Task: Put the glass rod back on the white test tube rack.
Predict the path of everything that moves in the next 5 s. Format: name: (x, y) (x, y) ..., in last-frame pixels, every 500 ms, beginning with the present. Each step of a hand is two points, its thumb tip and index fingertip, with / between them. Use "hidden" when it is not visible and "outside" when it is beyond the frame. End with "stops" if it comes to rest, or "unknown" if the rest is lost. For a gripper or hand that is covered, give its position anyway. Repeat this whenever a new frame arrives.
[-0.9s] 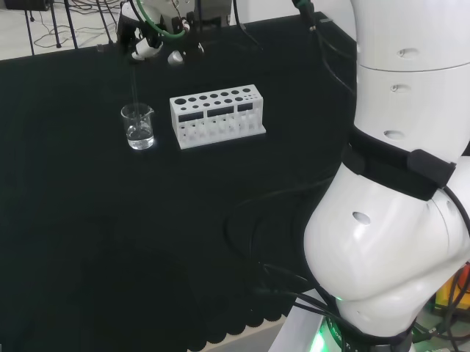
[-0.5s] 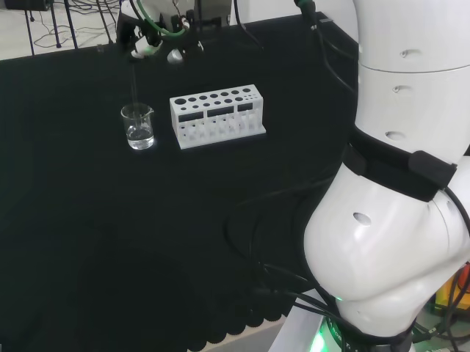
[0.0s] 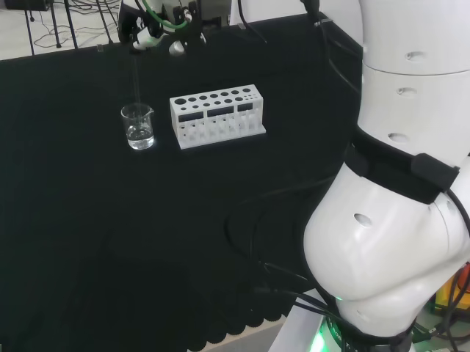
clear glass rod: (137, 82) (138, 60) (153, 47) (168, 47) (176, 52) (182, 56) (182, 62) (182, 73) (183, 82) stops
five-fingered robot hand: (134, 49)/(127, 40) (136, 25)/(129, 16) (154, 10)/(148, 3) (169, 10)/(164, 4) (178, 16)/(172, 10) (184, 21)/(178, 14) (184, 27)/(178, 21) (184, 39)/(178, 33) (184, 50)/(178, 42) (184, 54)/(177, 45) (184, 55)/(174, 41)

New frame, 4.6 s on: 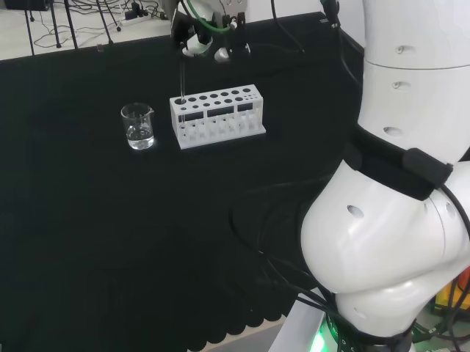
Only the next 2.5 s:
five-fingered robot hand: (184, 55)/(177, 45) (184, 56)/(174, 40) (184, 56)/(171, 35) (185, 56)/(169, 30) (192, 53)/(177, 26) (202, 52)/(187, 23)

